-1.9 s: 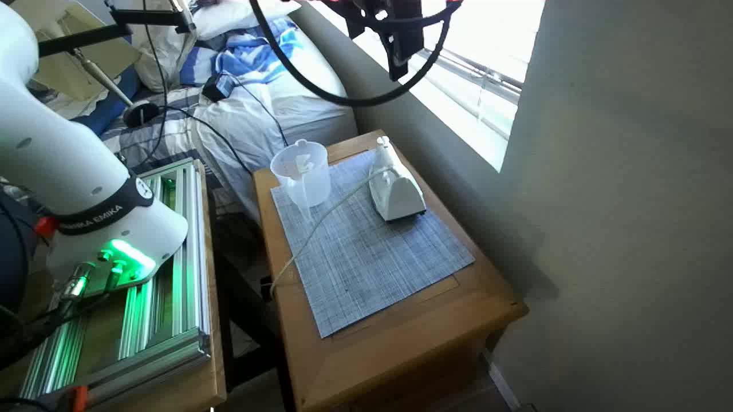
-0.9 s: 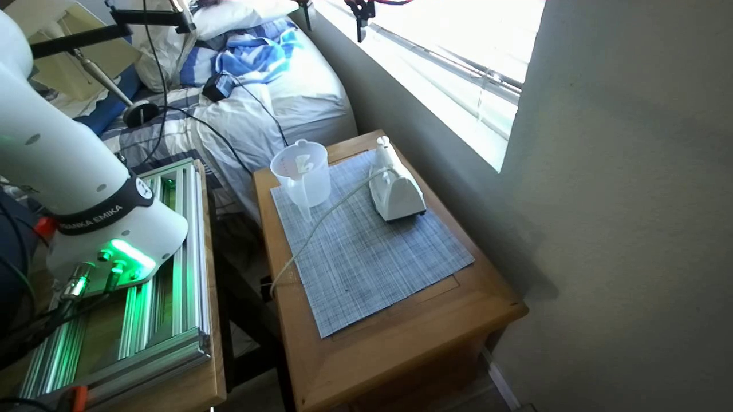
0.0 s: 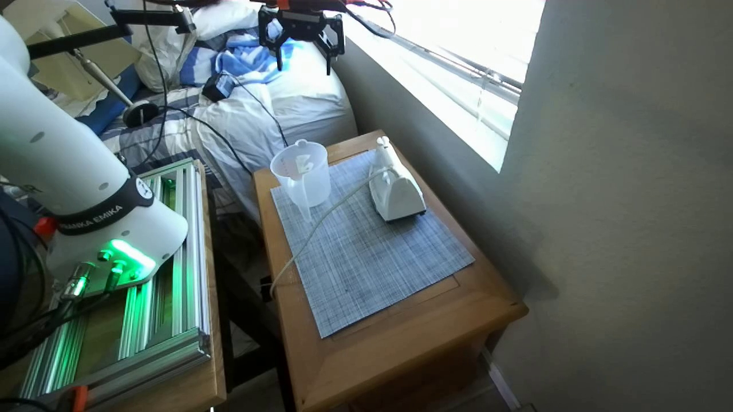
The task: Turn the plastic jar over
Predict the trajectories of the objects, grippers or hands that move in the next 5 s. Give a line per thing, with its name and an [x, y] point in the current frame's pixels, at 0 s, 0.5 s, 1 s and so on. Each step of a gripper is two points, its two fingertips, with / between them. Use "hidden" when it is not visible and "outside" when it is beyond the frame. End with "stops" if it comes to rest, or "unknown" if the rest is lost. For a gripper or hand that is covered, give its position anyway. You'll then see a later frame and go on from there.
gripper: [327, 73]/[283, 69] [326, 75]/[282, 71] [323, 80]/[281, 82] [332, 94]/[292, 100] [340, 108]/[301, 114] [338, 112]/[299, 118] [333, 115]/[296, 121] [319, 132]/[283, 140] [323, 134]/[288, 145] [329, 140]/[297, 150] [326, 150]/[312, 155]

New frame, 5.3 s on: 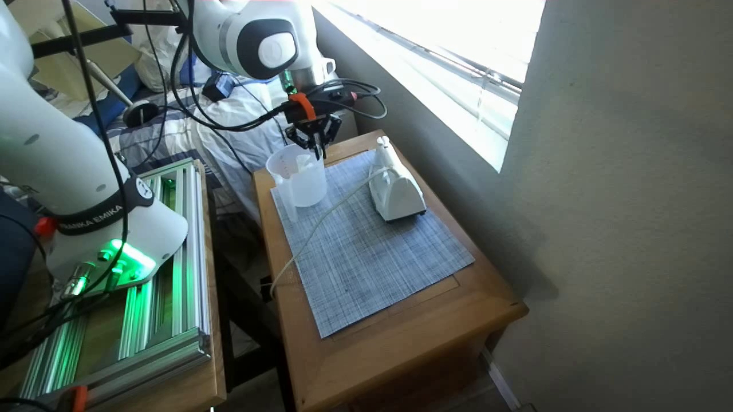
translucent plastic jar: [297, 177] [303, 172] [307, 160] [305, 154] [303, 154] [300, 156] [299, 158] [305, 165] [305, 166] [307, 169] [313, 178]
gripper: [324, 156]/[318, 158] [331, 154]/[329, 155] [329, 139]/[327, 140] [326, 135]/[325, 136] [327, 134]/[325, 135] [325, 144]/[323, 145] [325, 151]/[323, 151] [335, 160]/[317, 159] [347, 167]/[311, 163] [347, 171]/[311, 171] [354, 171]/[316, 177]

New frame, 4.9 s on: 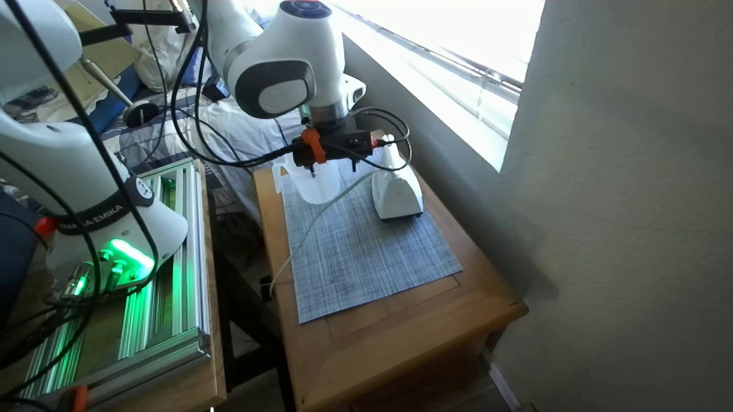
translucent plastic jar: [312, 175] [317, 187] [318, 188] [318, 188] [318, 188] [319, 188] [317, 187] [314, 180] [310, 172] [307, 163] [305, 162]
gripper: [352, 169]/[315, 174] [356, 181]/[318, 190] [358, 170]/[321, 182] [364, 153]/[328, 169] [353, 150]/[321, 167] [342, 160]/[325, 169] [339, 167]/[338, 168] [338, 162]/[337, 163] [335, 147]/[334, 147] [331, 144]/[330, 144] [326, 145]/[325, 146]

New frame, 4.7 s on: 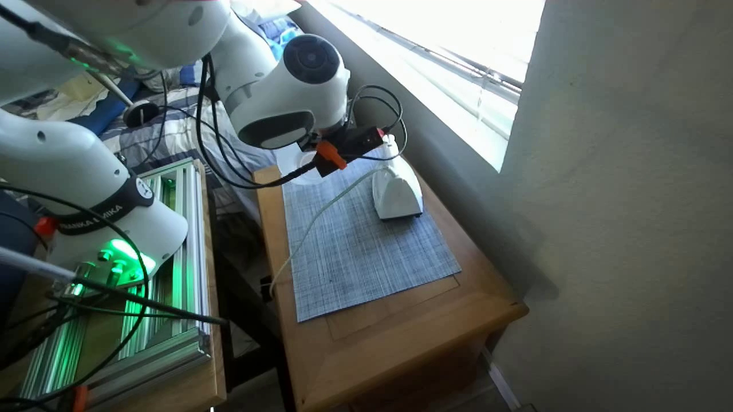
translucent plastic jar: [306, 159] [305, 164] [304, 168] [301, 174] [295, 183] [287, 187] stops
gripper: [328, 145]/[327, 146] [328, 148]/[326, 149] [330, 154]/[329, 155] [337, 152]/[322, 161] [347, 153]/[318, 171] [351, 162]/[321, 180] [358, 157]/[327, 175] [348, 148]/[315, 164] [338, 144]/[300, 154] [336, 156]/[294, 153] [323, 166]/[282, 153]

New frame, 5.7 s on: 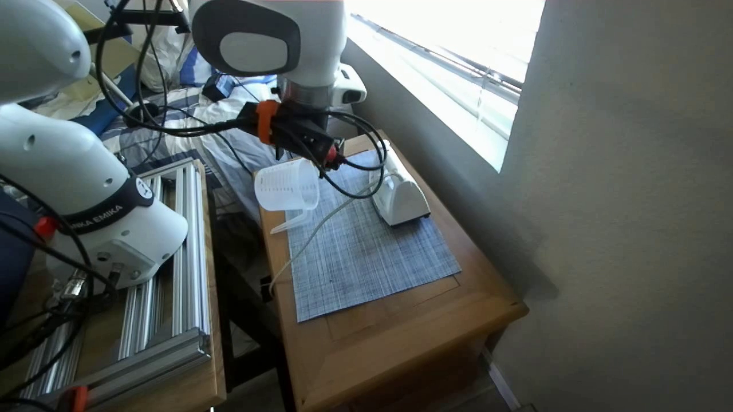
gripper: [321, 175]/[282, 159] [305, 198]/[273, 171] [312, 231]/[286, 200] [305, 233]/[282, 204] [304, 236]/[283, 207] [303, 235]/[287, 212] [302, 233]/[288, 213] [303, 234]/[285, 207] [301, 230]/[287, 209] [296, 222]/[292, 217] [291, 212]/[290, 209]

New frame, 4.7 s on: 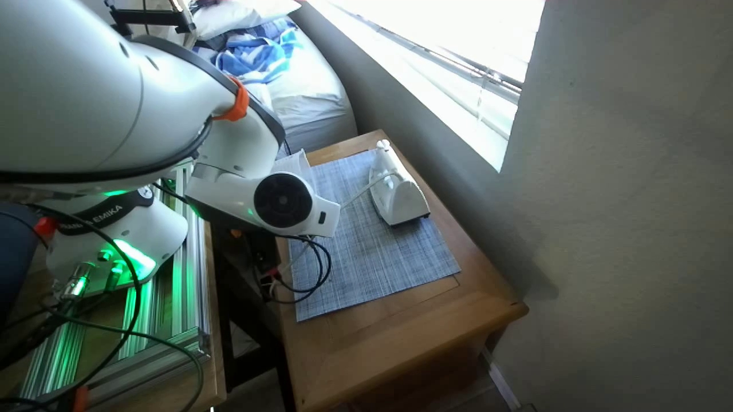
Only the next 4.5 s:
translucent plastic jar: [285, 183] [282, 171] [275, 150] hidden hidden hidden hidden [253, 129] hidden hidden
gripper: [294, 219]/[292, 216] [290, 206]/[288, 202] [278, 183]/[276, 179] [248, 159]/[247, 155] [246, 168]/[246, 164] [231, 167]/[231, 163] [232, 168]/[232, 163] [240, 170]/[241, 166] [248, 172]/[250, 168] [257, 184]/[259, 181]

